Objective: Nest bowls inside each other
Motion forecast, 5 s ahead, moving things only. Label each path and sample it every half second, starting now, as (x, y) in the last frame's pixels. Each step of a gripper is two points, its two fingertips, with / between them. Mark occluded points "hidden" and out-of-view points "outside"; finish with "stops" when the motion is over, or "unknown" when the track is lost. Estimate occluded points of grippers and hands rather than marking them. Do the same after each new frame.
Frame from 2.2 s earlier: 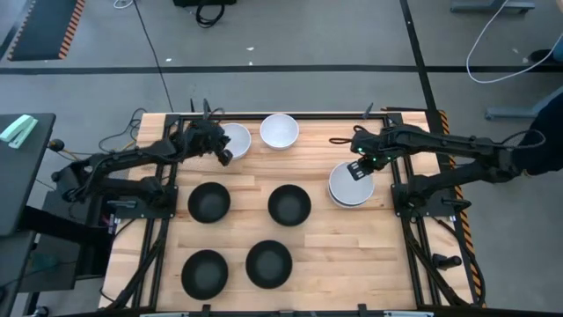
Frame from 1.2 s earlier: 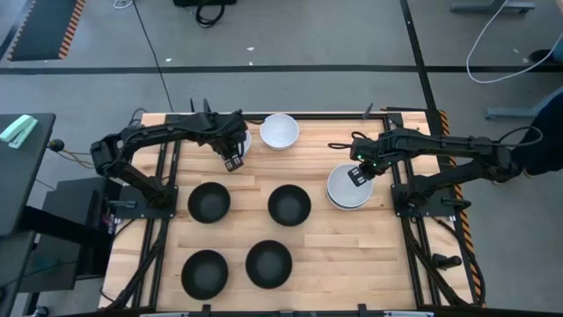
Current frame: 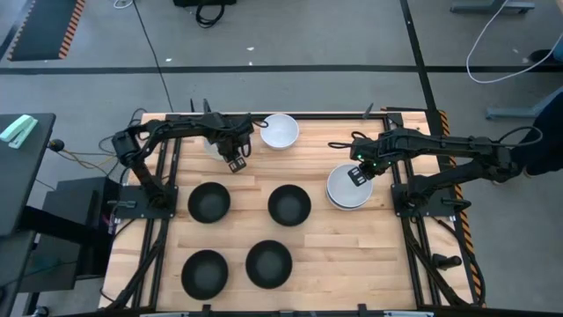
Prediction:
white bowl: (223, 141) (222, 138) (229, 130) (247, 115) (267, 121) (264, 126) (266, 128) stops
robot's left gripper: (231, 155)/(232, 158) (229, 154)/(230, 154) (235, 149)/(235, 150) (257, 135)/(257, 136) (272, 138)/(272, 139) (264, 143)/(264, 144) (276, 145)/(276, 145) (275, 142)/(275, 143) (271, 146)/(271, 146) stops

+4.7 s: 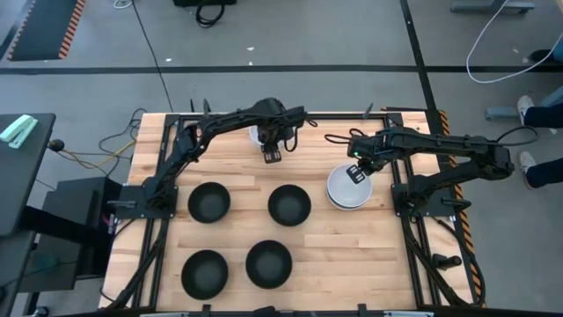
robot's left gripper: (265, 142)/(266, 148) (272, 147)/(274, 156) (273, 148)/(274, 157) (271, 143)/(272, 151) (272, 136)/(273, 142) (272, 135)/(274, 141) (272, 136)/(274, 143) (267, 138)/(269, 145) (269, 138)/(271, 146) (272, 139)/(274, 147) (273, 141)/(275, 149)
robot's right gripper: (364, 169)/(365, 168) (362, 174)/(366, 172) (367, 173)/(372, 170) (362, 174)/(366, 171) (356, 167)/(360, 164) (353, 164)/(357, 161) stops

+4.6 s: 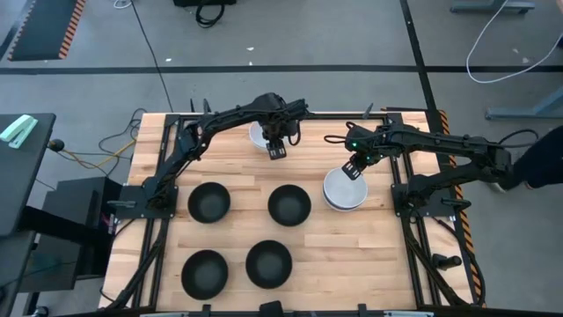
white bowl: (268, 131) (268, 131) (268, 131) (268, 131) (266, 128) (266, 129) (266, 133) (274, 146) (278, 164) (282, 182) (284, 194)
white bowl: (268, 133) (268, 133) (268, 133) (268, 132) (266, 130) (266, 131) (266, 135) (274, 148) (278, 166) (282, 184) (284, 196)
robot's left gripper: (272, 140)/(274, 147) (273, 141)/(275, 149) (274, 143)/(276, 150) (272, 143)/(273, 149) (269, 144)/(269, 146) (268, 147)/(268, 148) (267, 155)/(267, 156) (271, 165)/(271, 167) (271, 196)/(271, 197) (273, 216)/(273, 217) (280, 211)/(279, 213)

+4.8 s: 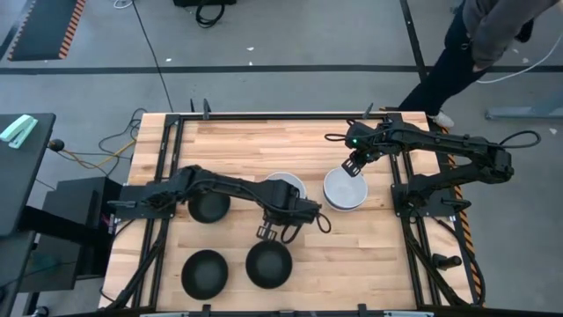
white bowl: (284, 194) (283, 195) (282, 197) (281, 198) (281, 199) (282, 201) (285, 191) (285, 185) stops
white bowl: (284, 195) (283, 197) (282, 198) (281, 200) (281, 201) (282, 203) (285, 193) (285, 187) stops
robot's left gripper: (275, 213)/(275, 214) (278, 214)/(278, 215) (277, 212)/(276, 216) (277, 207)/(275, 218) (280, 208)/(278, 219) (281, 213)/(279, 223) (281, 205)/(280, 215) (281, 197)/(280, 208) (280, 192)/(279, 204) (279, 192)/(279, 204) (275, 218)/(274, 231)

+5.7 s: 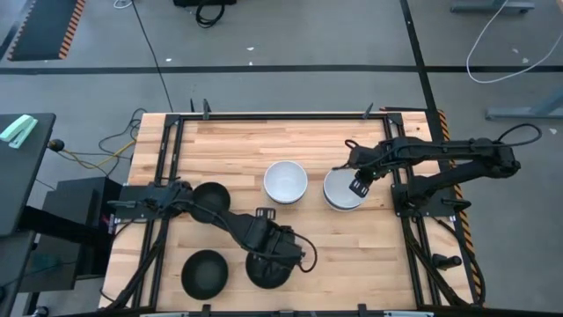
black bowl: (268, 264) (268, 264) (268, 264) (269, 264) (269, 264) (269, 260) (262, 245) (261, 235) (267, 214) (271, 177) (275, 158)
robot's left gripper: (268, 236)/(267, 248) (264, 253)/(265, 266) (269, 269)/(271, 281) (269, 279)/(271, 291) (267, 280)/(269, 291) (267, 281)/(268, 288) (262, 264)/(262, 265) (262, 257)/(262, 258) (270, 240)/(271, 241) (277, 196)/(277, 196) (288, 178)/(288, 179)
robot's right gripper: (357, 179)/(360, 175) (353, 186)/(355, 181) (353, 192)/(355, 187) (353, 192)/(355, 187) (353, 192)/(355, 187) (353, 192)/(354, 187) (352, 192)/(354, 186) (353, 191)/(355, 186) stops

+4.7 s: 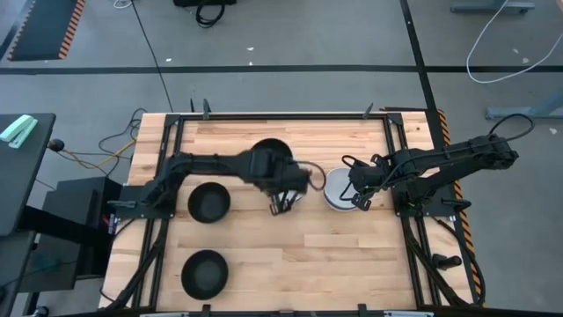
black bowl: (271, 160) (278, 157) (279, 166) (281, 172) (281, 175) stops
robot's left gripper: (277, 182)/(277, 183) (286, 177)/(287, 178) (281, 186)/(282, 187) (282, 192)/(282, 192) (284, 194)/(284, 194) (281, 195)/(281, 198) (281, 193)/(281, 195) (281, 190)/(282, 197) (283, 183)/(285, 191) (282, 189)/(282, 191) (283, 192)/(283, 193)

